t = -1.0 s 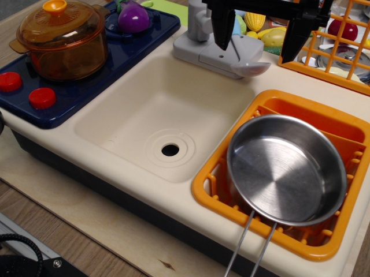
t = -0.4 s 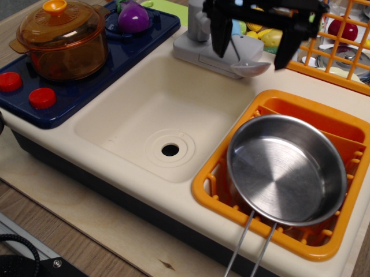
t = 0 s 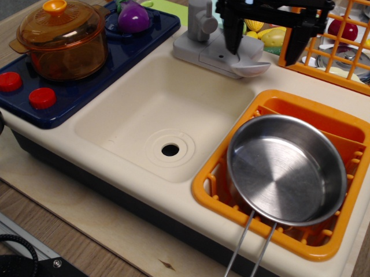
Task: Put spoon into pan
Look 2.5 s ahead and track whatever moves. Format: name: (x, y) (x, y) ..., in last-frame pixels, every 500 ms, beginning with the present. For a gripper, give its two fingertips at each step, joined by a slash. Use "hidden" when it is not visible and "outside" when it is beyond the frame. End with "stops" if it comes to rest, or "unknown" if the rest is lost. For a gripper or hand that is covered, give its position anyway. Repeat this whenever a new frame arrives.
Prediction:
gray spoon with blue handle: (243, 49) (243, 49) (249, 47) (256, 45) (273, 70) (276, 122)
black robot gripper: (234, 54)/(288, 65) (226, 68)/(279, 77) (231, 70)/(283, 80) (238, 69)/(289, 81) (256, 104)/(315, 116) (257, 167)/(323, 175)

